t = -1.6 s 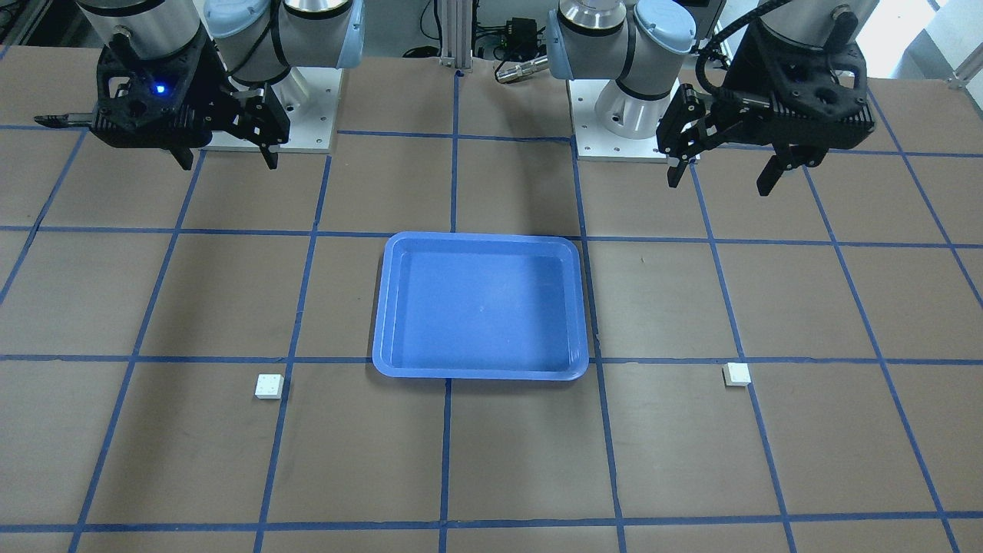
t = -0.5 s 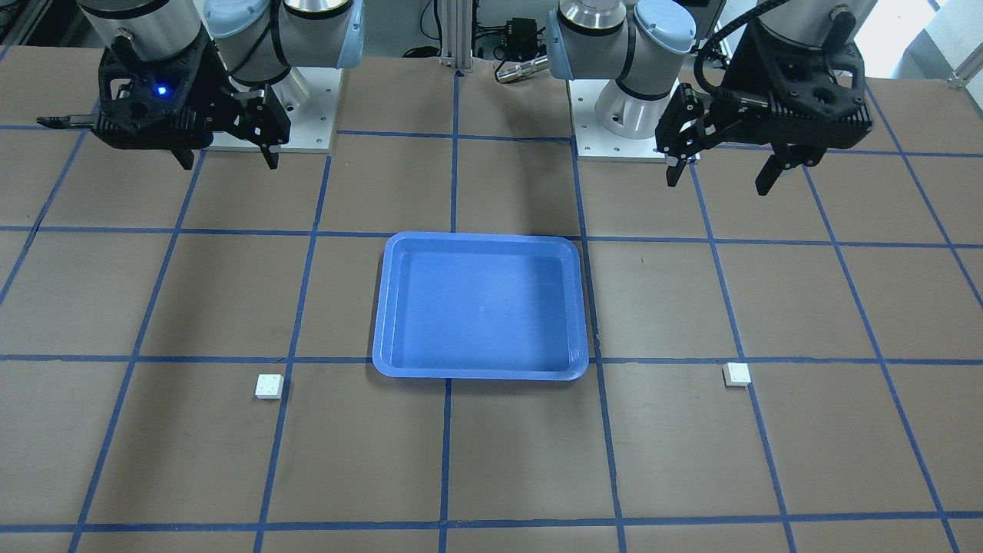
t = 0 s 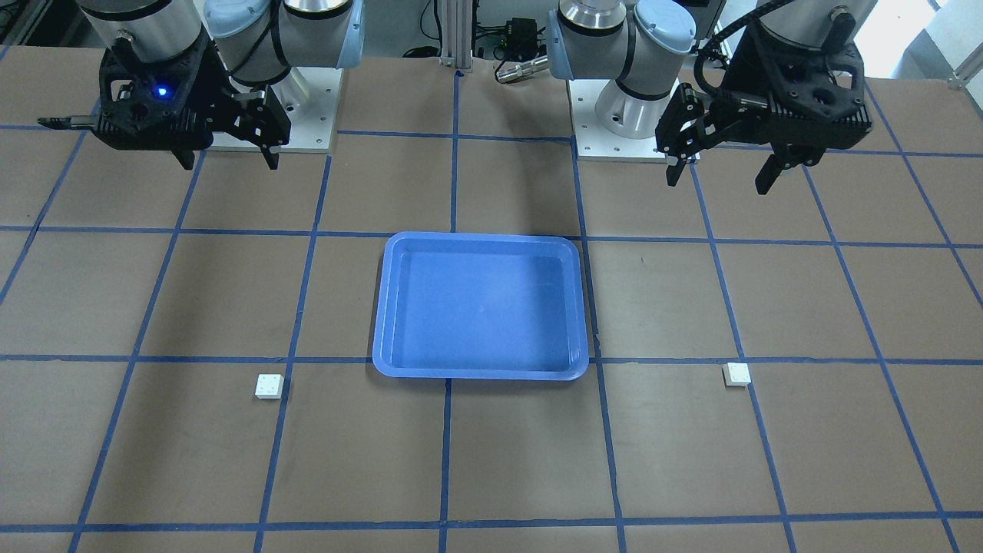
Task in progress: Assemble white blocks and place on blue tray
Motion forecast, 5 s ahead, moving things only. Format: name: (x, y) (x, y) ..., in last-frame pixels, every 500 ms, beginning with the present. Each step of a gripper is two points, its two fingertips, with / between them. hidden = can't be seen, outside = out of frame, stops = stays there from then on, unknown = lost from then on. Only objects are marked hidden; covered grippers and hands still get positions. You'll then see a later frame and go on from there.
small white block: (737, 373) (737, 373) (737, 373) (737, 373) (737, 373) (737, 373) (737, 373) (737, 373) (738, 374) (727, 375) (688, 369)
robot's left gripper: (754, 191)/(673, 183) (772, 208)/(693, 202) (790, 291)/(721, 291) (784, 347)/(724, 349) (784, 374)/(727, 371) (776, 381)/(723, 375) (764, 376)/(712, 371) (756, 376)/(715, 372) (747, 377)/(721, 374) (745, 378)/(725, 376) (722, 376)/(701, 374)
robot's right gripper: (273, 165)/(195, 165) (273, 166)/(195, 166) (273, 166)/(195, 166) (262, 170)/(183, 173) (187, 195)/(111, 219) (165, 252)/(93, 294) (174, 307)/(115, 359) (193, 324)/(143, 377) (215, 342)/(167, 392) (229, 341)/(189, 395) (233, 342)/(206, 400)

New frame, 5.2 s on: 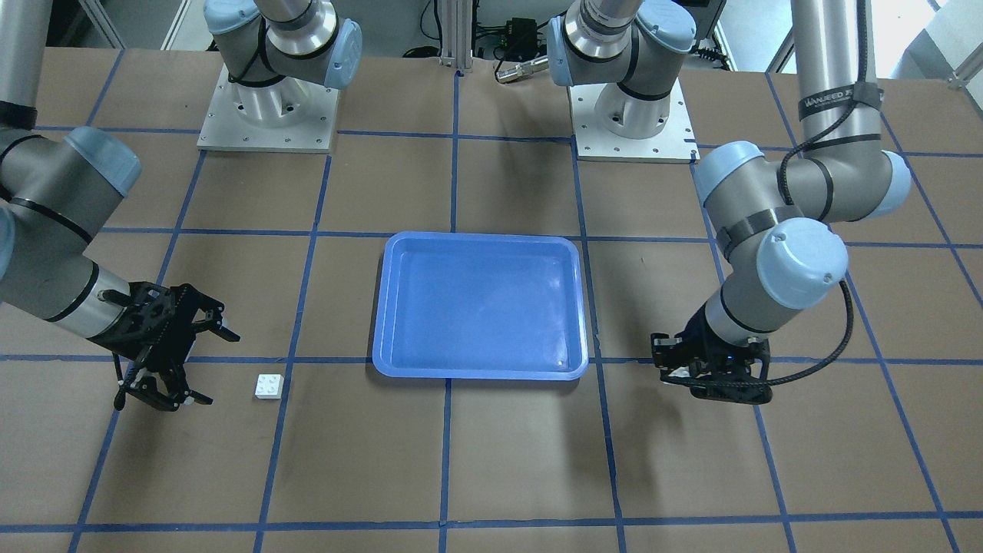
small white block: (676, 367) hidden hidden hidden hidden hidden hidden hidden hidden hidden (498, 298)
robot's left gripper: (696, 375)/(675, 373) (585, 353)/(563, 351) (517, 315)/(496, 313) (515, 308)/(495, 306) (514, 308)/(495, 308) (507, 303)/(488, 303) (505, 300)/(486, 300) (506, 299)/(485, 300) (516, 298)/(476, 298) (532, 303)/(484, 304) (615, 292)/(554, 292)
robot's right gripper: (236, 342)/(210, 400) (232, 345)/(205, 402) (235, 352)/(212, 408) (232, 353)/(215, 409) (240, 355)/(227, 410) (252, 357)/(242, 412) (265, 359)/(257, 409) (271, 359)/(264, 408) (271, 362)/(265, 405) (272, 374)/(269, 396) (267, 377)/(264, 399)

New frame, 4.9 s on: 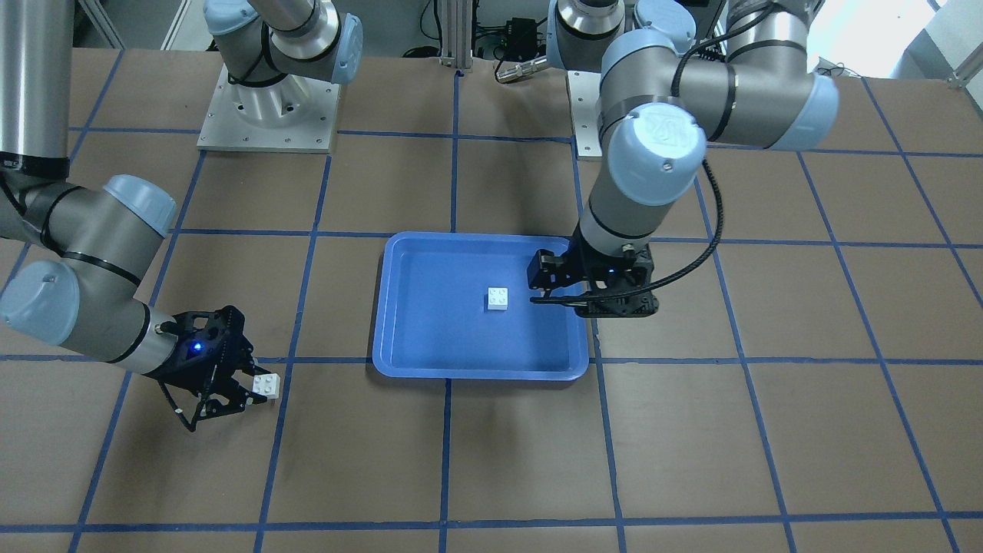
small white block: (266, 386) (292, 375) (349, 353) (397, 332) (423, 319) (446, 306) (452, 299) (460, 296) (467, 293) stops
robot's left gripper: (594, 296)/(534, 297) (659, 271)/(595, 270) (664, 257)/(601, 253) (638, 274)/(581, 269) (603, 280)/(566, 276) (562, 280)/(557, 280) (543, 281)/(542, 281) (527, 298)/(527, 298) (522, 305)/(522, 305) (517, 307)/(517, 307) (510, 301)/(510, 301)
robot's right gripper: (268, 377)/(265, 398) (286, 369)/(283, 391) (347, 346)/(344, 368) (407, 320)/(407, 341) (429, 310)/(429, 329) (446, 299)/(444, 317) (451, 292)/(449, 309) (462, 285)/(460, 303) (464, 287)/(463, 304) stops

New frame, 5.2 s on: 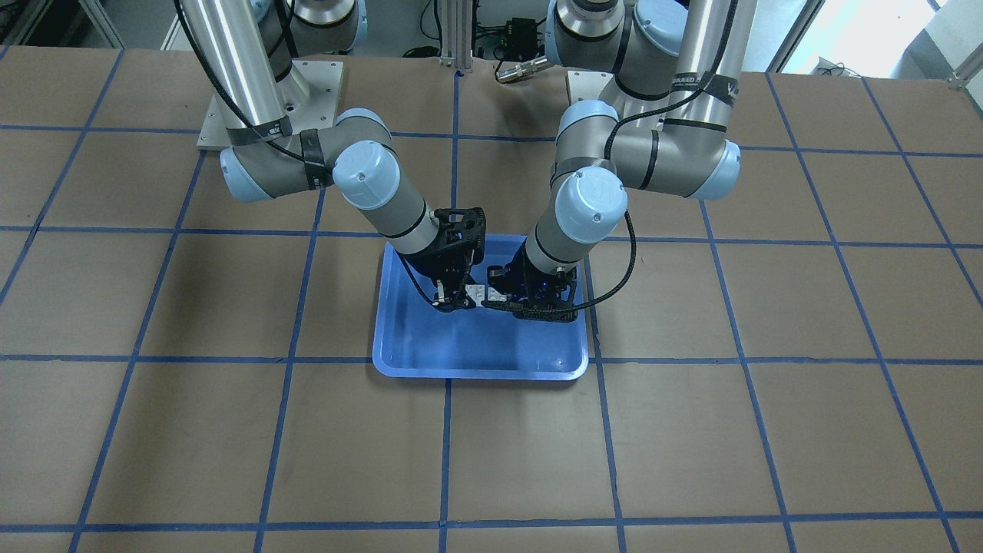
robot's left gripper: (510, 299)/(510, 299) (511, 297)/(511, 297) (511, 297)/(510, 297) (509, 297)/(509, 297) (509, 296)/(509, 296) (508, 295)/(508, 295) (509, 297)/(509, 297) (543, 303)/(543, 303) (642, 288)/(616, 287) (752, 229)/(680, 231) (757, 200)/(680, 201)
robot's right gripper: (473, 288)/(471, 305) (474, 286)/(473, 303) (476, 285)/(474, 302) (477, 283)/(475, 301) (476, 273)/(472, 307) (475, 271)/(469, 309) (457, 271)/(436, 314) (403, 270)/(356, 312) (332, 233)/(262, 257) (297, 189)/(222, 194) (276, 192)/(201, 193)

